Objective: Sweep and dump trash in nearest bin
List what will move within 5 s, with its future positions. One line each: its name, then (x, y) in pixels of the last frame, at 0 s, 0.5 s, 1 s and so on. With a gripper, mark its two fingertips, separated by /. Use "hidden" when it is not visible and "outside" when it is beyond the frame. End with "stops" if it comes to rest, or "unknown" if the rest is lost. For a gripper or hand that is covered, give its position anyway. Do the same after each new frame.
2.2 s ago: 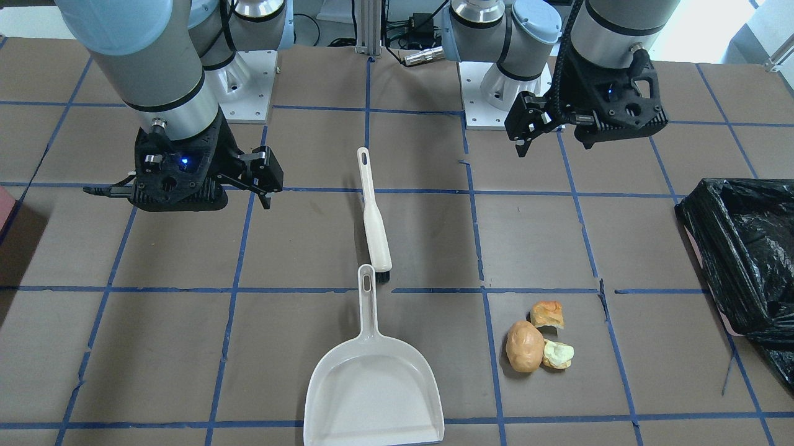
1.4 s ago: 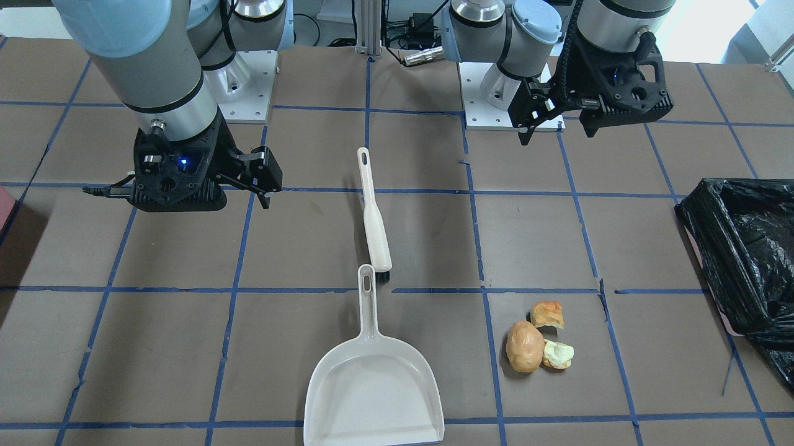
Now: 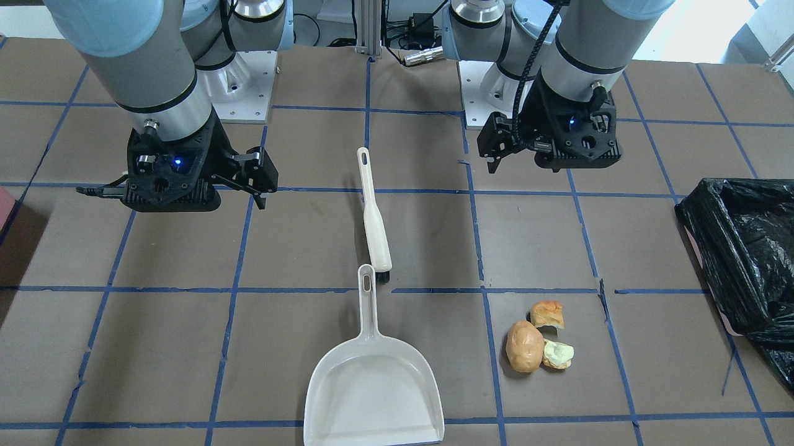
white dustpan: (372, 380) (372, 380) (372, 380) (372, 380) (372, 380) (372, 380) (372, 380) (372, 380) (372, 381) (371, 383) (389, 386)
robot's left gripper: (549, 169)/(492, 170) (514, 191)/(456, 188) (485, 234)/(429, 231) (438, 287)/(385, 289) (402, 305)/(352, 307) (389, 299)/(340, 298) (387, 293)/(344, 292) (386, 292)/(345, 292) (383, 292)/(348, 292) (372, 293)/(356, 293) (373, 297)/(356, 297)
robot's right gripper: (260, 205)/(196, 206) (262, 205)/(197, 206) (263, 204)/(198, 205) (264, 203)/(199, 204) (264, 203)/(199, 204) (264, 203)/(199, 204) (264, 203)/(199, 205) (266, 206)/(201, 207) (266, 206)/(202, 207) (271, 203)/(209, 204) (274, 200)/(211, 201)

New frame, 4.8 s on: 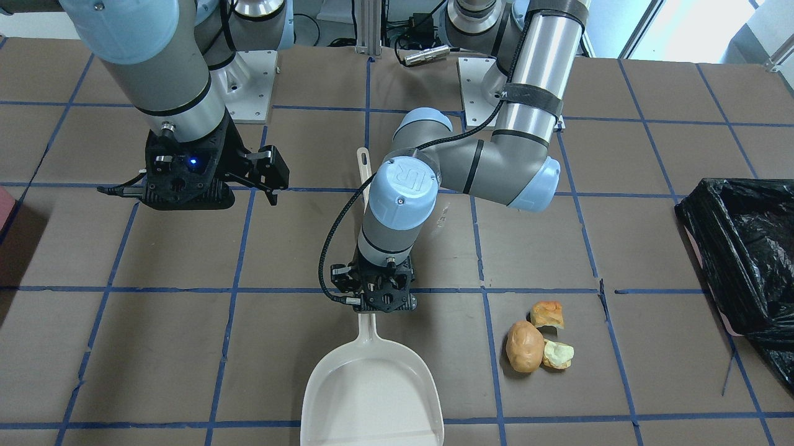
white dustpan: (371, 384) (412, 389) (453, 393) (491, 393) (521, 380) (537, 374) (552, 367) (565, 361) (572, 352) (572, 332) (598, 328)
white brush with black bristles: (373, 217) (373, 217) (373, 217) (373, 217) (374, 217) (377, 221) (381, 225) (383, 230) (364, 241) (361, 250) (390, 261)
robot's left gripper: (372, 295)/(355, 295) (382, 305)/(365, 305) (428, 319)/(410, 318) (503, 303)/(485, 300) (539, 290)/(522, 285) (560, 279)/(543, 271) (595, 280)/(578, 271) (612, 278)/(595, 269) (632, 276)/(615, 265) (641, 272)/(628, 259) (679, 283)/(666, 270)
robot's right gripper: (272, 201)/(210, 202) (293, 192)/(233, 196) (342, 177)/(288, 184) (374, 164)/(328, 172) (382, 165)/(343, 174) (381, 165)/(348, 173) (371, 164)/(351, 168) (367, 170)/(356, 172) (372, 175)/(358, 175) (398, 190)/(385, 185) (450, 212)/(438, 206)

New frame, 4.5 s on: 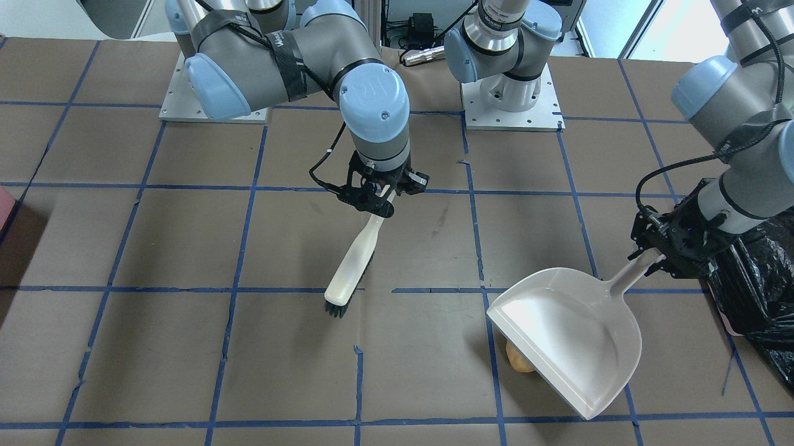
white dustpan: (572, 332) (598, 328) (624, 325) (641, 321) (636, 317) (630, 313) stops
white brush with black bristles: (361, 250) (391, 261) (420, 272) (446, 281) (461, 286) (477, 290) (492, 297) (508, 305) (524, 313) (540, 305) (557, 294)
brown potato: (525, 347) (525, 347) (525, 347) (525, 347) (525, 347) (525, 347) (530, 348) (539, 349) (548, 350) (567, 342) (588, 331)
golden-crusted bread piece: hidden hidden hidden (559, 306) (557, 300) (554, 294) (552, 291) (551, 292) (549, 292) (553, 291) (559, 289)
pale yellow bread piece: hidden hidden hidden (558, 356) (558, 356) (558, 356) (562, 357) (570, 358) (578, 360) (591, 361) (605, 362)
robot's left gripper: (642, 272)/(628, 259) (680, 283)/(667, 270) (722, 284)/(709, 270) (719, 280)/(708, 267) (724, 271)/(713, 257) (710, 273)/(699, 259) (698, 274)/(688, 260) stops
robot's right gripper: (399, 190)/(386, 185) (451, 212)/(439, 206) (481, 230)/(469, 222) (493, 230)/(481, 221) (496, 237)/(485, 228) (517, 239)/(505, 231) (525, 239)/(513, 233) (527, 246)/(515, 241) (534, 247)/(521, 244) (546, 234)/(534, 234) (543, 230)/(531, 232)

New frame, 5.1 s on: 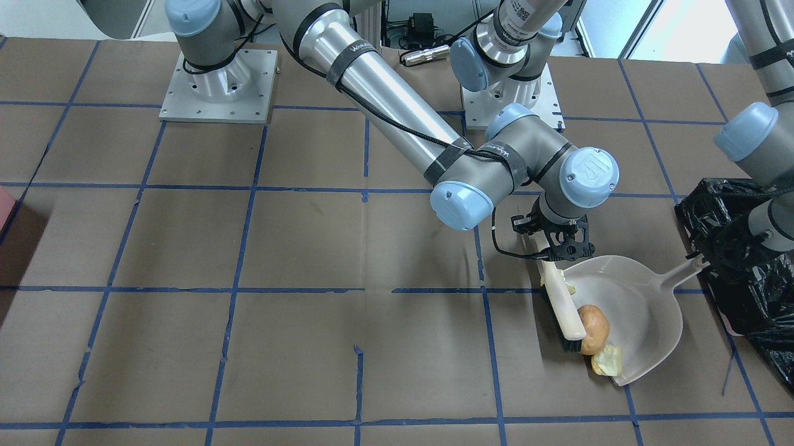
white dustpan: (628, 311) (623, 314) (618, 317) (613, 320) (620, 321) (636, 318) (665, 308) (726, 276) (750, 244) (770, 212) (791, 181)
white brush with black bristles: (558, 292) (568, 297) (578, 301) (588, 305) (536, 308) (459, 298) (394, 277) (366, 231) (363, 226) stops
brown potato: (591, 330) (595, 328) (600, 327) (604, 326) (608, 329) (626, 328) (660, 316) (730, 277) hidden hidden hidden
golden-crusted bread piece: (560, 289) (562, 293) (564, 297) (566, 301) (574, 302) (590, 302) (619, 294) (681, 267) (717, 234) (751, 200) (784, 166)
pale yellow bread piece: (607, 362) (608, 363) (610, 365) (612, 367) (623, 368) (645, 367) (684, 357) (764, 325) hidden hidden hidden
robot's left gripper: (699, 272)/(688, 258) (695, 274)/(684, 260) (691, 275)/(681, 262) (683, 279)/(672, 266) (683, 276)/(673, 263) (687, 275)/(676, 262) (710, 256)/(697, 244) (751, 223)/(736, 211) outside/(786, 171) outside outside
robot's right gripper: (542, 230)/(529, 231) (543, 230)/(531, 234) (561, 236)/(549, 241) (561, 233)/(548, 236) (548, 234)/(534, 233) (491, 241)/(478, 236) (417, 203)/(404, 200) (375, 159)/(362, 158) (357, 150)/(344, 151) (360, 155)/(348, 157) (360, 158)/(348, 159)

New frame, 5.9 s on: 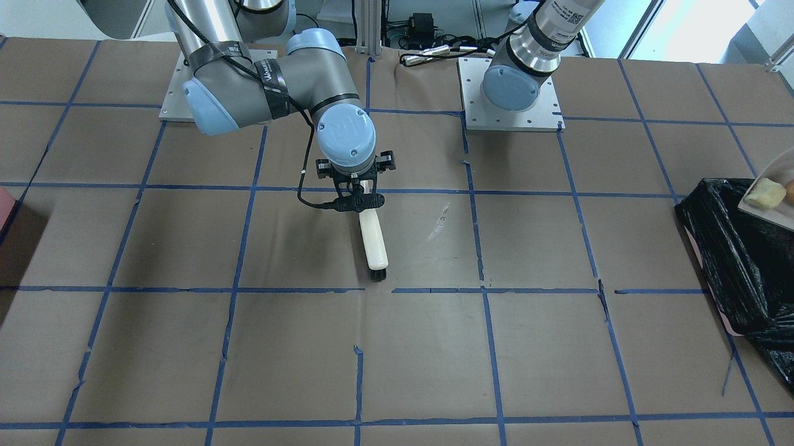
white dustpan: (793, 191) (793, 194) (793, 192) (793, 187) (793, 183) (787, 212) (782, 245) (739, 321) (663, 368) (575, 376) (484, 376)
brown potato: (793, 193) (781, 261) (775, 285) (774, 283) (772, 281) hidden hidden hidden hidden hidden hidden
robot's left gripper: outside outside outside outside outside outside outside outside (723, 288)/(703, 277) (619, 315)/(601, 308) (499, 304)/(481, 300)
robot's right gripper: (378, 170)/(337, 174) (358, 188)/(310, 195) (280, 180)/(220, 186) (220, 159)/(151, 169) (220, 164)/(154, 174) (222, 154)/(155, 164) stops

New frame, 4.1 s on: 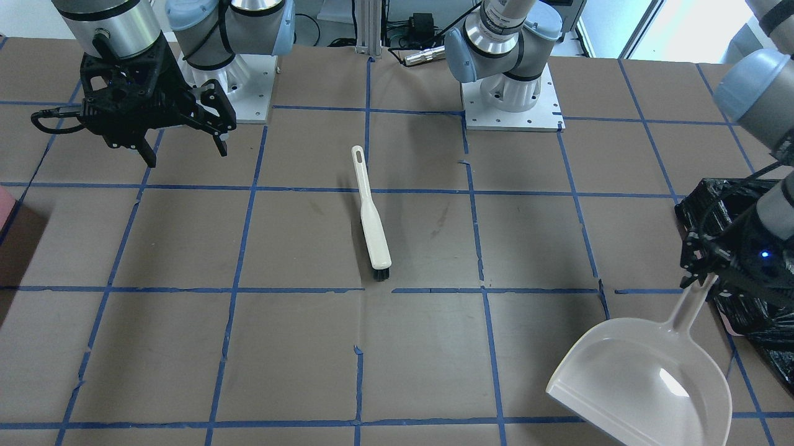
white dustpan: (648, 377) (557, 376) (467, 376) (376, 375) (365, 366) (357, 359) stops
robot's left gripper: (704, 295)/(685, 285) (595, 317)/(576, 310) (478, 299)/(460, 295) (407, 287)/(390, 283) (385, 275)/(369, 271) (409, 276)/(374, 270) (488, 223)/(433, 220) (551, 151)/(490, 153) (593, 149)/(532, 153) (593, 143)/(531, 145) (593, 142)/(531, 144)

